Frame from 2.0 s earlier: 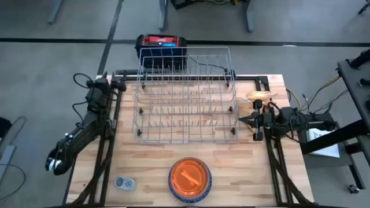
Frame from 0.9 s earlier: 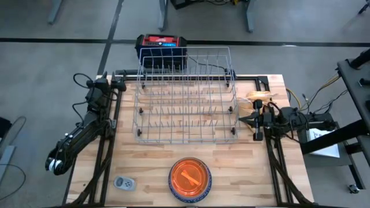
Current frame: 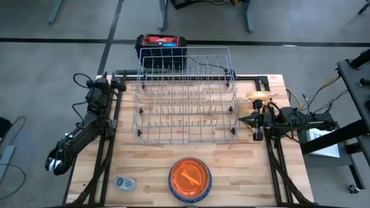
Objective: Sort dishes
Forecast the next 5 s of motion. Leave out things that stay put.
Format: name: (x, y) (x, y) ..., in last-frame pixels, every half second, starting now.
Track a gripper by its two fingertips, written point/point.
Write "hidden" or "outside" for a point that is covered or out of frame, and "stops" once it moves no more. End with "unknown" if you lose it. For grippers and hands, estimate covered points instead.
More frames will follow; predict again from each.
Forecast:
robot's left gripper: (107, 72)/(113, 72) (107, 72)/(113, 72) (107, 72)/(113, 72) (107, 72)/(113, 72) (107, 71)/(113, 72) (104, 69)/(110, 69) (101, 71)/(106, 69) (98, 68)/(103, 67) (112, 64)/(115, 69) (122, 60)/(124, 65) (128, 77)/(128, 84)
robot's right gripper: (238, 119)/(238, 119) (238, 119)/(238, 119) (238, 119)/(238, 119) (238, 119)/(238, 119) (238, 119)/(238, 119) (238, 119)/(238, 119) (240, 115)/(240, 115) (240, 115)/(240, 115) (240, 114)/(240, 114) (241, 113)/(241, 113) (245, 112)/(245, 112)

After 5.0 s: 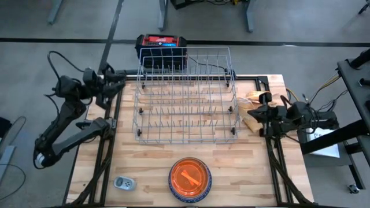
robot's left gripper: (128, 77)/(128, 84) (150, 93)/(149, 100) (161, 123)/(158, 129) (169, 138)/(167, 144) (179, 151)/(177, 158) (186, 157)/(184, 163) (186, 158)/(184, 164) (183, 163)/(181, 170) (188, 167)/(186, 174) (193, 167)/(191, 173) (196, 163)/(194, 170)
robot's right gripper: (245, 112)/(245, 112) (230, 112)/(230, 112) (231, 117)/(231, 117) (230, 134)/(230, 134) (227, 146)/(227, 146) (226, 144)/(226, 144) (226, 144)/(226, 144) (226, 144)/(226, 144) (226, 145)/(226, 145) (230, 155)/(230, 155) (234, 161)/(234, 161)

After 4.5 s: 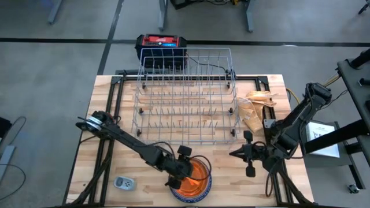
robot's left gripper: (193, 167)/(191, 173) (196, 163)/(194, 170) (195, 161)/(193, 167) (194, 161)/(192, 167) (193, 160)/(192, 167) (193, 161)/(192, 167) (193, 164)/(193, 164) (194, 163)/(194, 163) (195, 163)/(195, 163) (191, 159)/(191, 159) (192, 166)/(192, 166)
robot's right gripper: (230, 155)/(230, 155) (234, 161)/(234, 161) (236, 164)/(236, 164) stops

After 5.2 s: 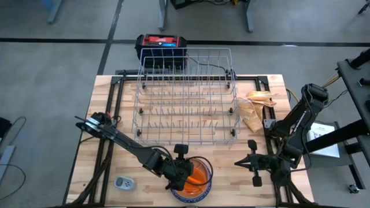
robot's left gripper: (191, 166)/(191, 166) (187, 160)/(187, 160) (184, 157)/(185, 162) (184, 161)/(184, 167) (185, 162)/(185, 167) (184, 162)/(184, 167) (185, 162)/(185, 167) (185, 163)/(185, 163) (185, 159)/(185, 159) (187, 159)/(187, 159) (188, 161)/(188, 161)

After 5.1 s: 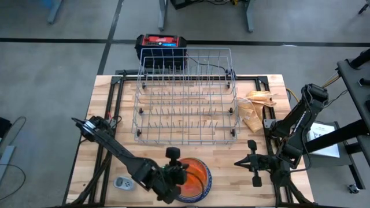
translucent orange plate: (189, 173) (187, 167) (180, 149) (173, 122) (159, 85) (151, 75) (150, 85) (148, 94) (147, 101) (145, 105) (145, 106)
robot's left gripper: (188, 167)/(188, 167) (186, 159)/(186, 159) (176, 145)/(176, 145) (167, 116)/(167, 116) (149, 70)/(149, 70) (143, 64)/(143, 64) (144, 75)/(144, 75) (143, 81)/(143, 81) (141, 88)/(141, 88) (140, 95)/(140, 95) (141, 97)/(141, 97)
robot's right gripper: (234, 164)/(234, 164) (234, 164)/(234, 164) (234, 164)/(234, 164) (234, 164)/(234, 164) (234, 162)/(234, 162) (230, 151)/(230, 151) stops

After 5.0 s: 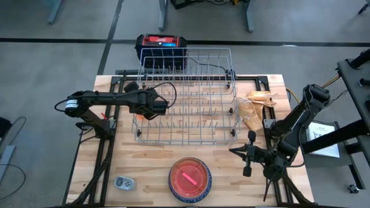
robot's left gripper: (141, 97)/(141, 97) (140, 97)/(142, 100) (142, 95)/(145, 99) (164, 115)/(166, 120) (176, 149)/(175, 154) (181, 162)/(180, 166) (186, 162)/(186, 166) stops
robot's right gripper: (229, 150)/(229, 150) (229, 150)/(229, 150) (229, 151)/(229, 151) (229, 152)/(229, 152) (229, 154)/(229, 154) (229, 154)/(229, 154) (229, 157)/(229, 157) stops

